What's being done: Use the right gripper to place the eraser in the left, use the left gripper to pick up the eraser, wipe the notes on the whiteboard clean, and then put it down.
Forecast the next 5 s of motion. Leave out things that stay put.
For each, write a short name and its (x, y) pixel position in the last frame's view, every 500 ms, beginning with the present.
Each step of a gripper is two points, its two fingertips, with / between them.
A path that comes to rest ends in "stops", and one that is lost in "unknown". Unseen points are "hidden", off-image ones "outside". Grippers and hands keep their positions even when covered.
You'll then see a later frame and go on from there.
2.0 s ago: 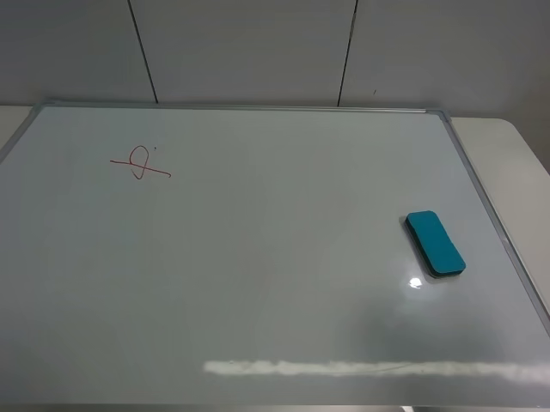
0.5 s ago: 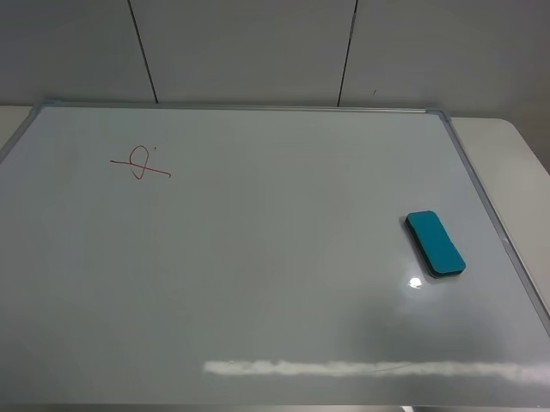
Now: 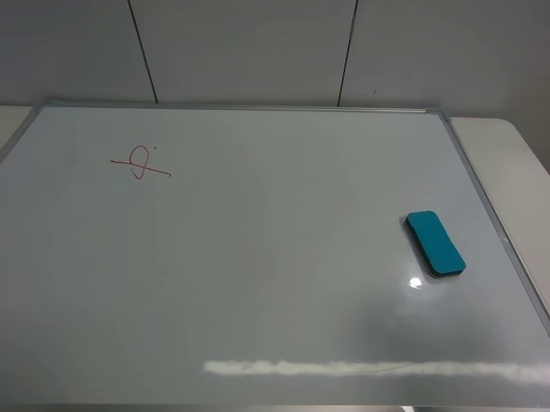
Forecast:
teal whiteboard eraser: (435, 244) (435, 244) (435, 244) (435, 244) (435, 244) (434, 244) (376, 238) (275, 234) (194, 238) (112, 242) (104, 241)
right gripper: outside outside (482, 126)/(486, 129) (468, 179)/(474, 180) (445, 220)/(453, 220) (434, 237)/(441, 238) (372, 235)/(378, 236) (271, 230)/(277, 232) (190, 235)/(196, 236) (108, 239)/(114, 240) (100, 237)/(106, 237)

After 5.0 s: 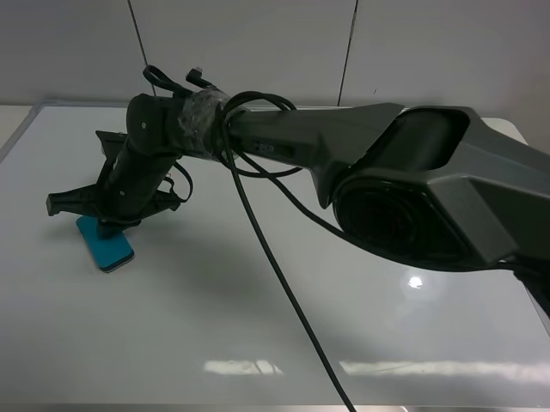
teal whiteboard eraser: (105, 241) (111, 237) stops
right gripper: (101, 237)/(107, 237) (150, 131)/(155, 131) (228, 57)/(232, 57) (348, 29)/(354, 29) (466, 95)/(470, 100) outside outside outside outside outside outside

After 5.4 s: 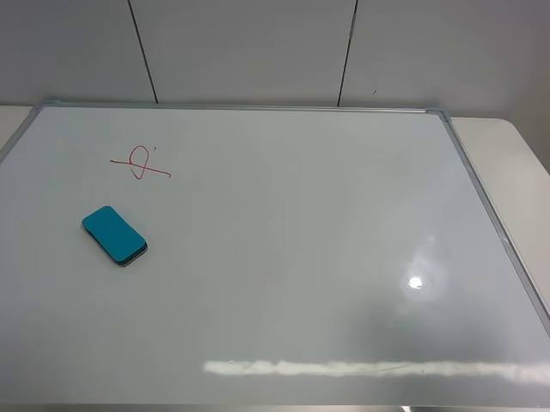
left gripper: outside outside outside outside outside (61, 200)/(0, 242) (135, 194)/(63, 233) (153, 217)/(84, 249) (154, 219)/(84, 247) (154, 221)/(84, 244) (150, 223)/(86, 242)

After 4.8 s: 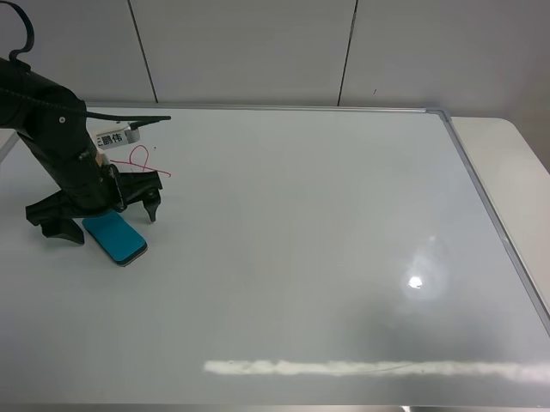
teal whiteboard eraser: (114, 235) (115, 236) (114, 236) (114, 231) (104, 197) (93, 162) (97, 171) (121, 174) (165, 187) (149, 176) (100, 161)
left gripper: (154, 221)/(83, 242) (145, 225)/(90, 241) (137, 229)/(93, 240) (135, 226)/(95, 233) (124, 193)/(85, 198) (113, 161)/(74, 165) (115, 170)/(80, 173) (138, 174)/(105, 175) (183, 188)/(149, 185) (166, 178)/(133, 176) (118, 162)/(84, 164)

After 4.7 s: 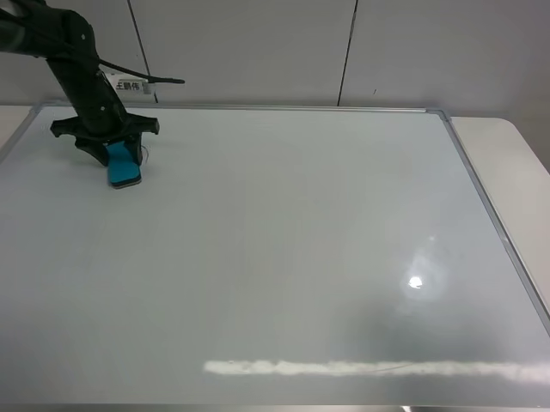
teal whiteboard eraser: (123, 164) (84, 159) (102, 155) (119, 150) (126, 146) (125, 146) (187, 142) (205, 167) (195, 188) (182, 205) (166, 220)
left gripper: (140, 165)/(107, 166) (102, 159)/(69, 163) (119, 155)/(86, 157) (136, 151)/(104, 152) (142, 148)/(111, 148) (141, 148)/(110, 147) (204, 147)/(173, 141) (224, 172)/(190, 164) (215, 190)/(179, 184) (202, 206)/(165, 201) (186, 220)/(149, 216)

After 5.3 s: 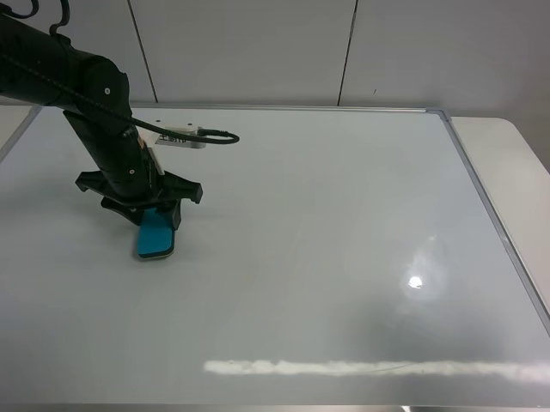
left gripper: (176, 228)/(139, 225) (183, 223)/(128, 215) (187, 195)/(119, 184) (101, 140)/(56, 146) outside outside outside outside outside outside outside

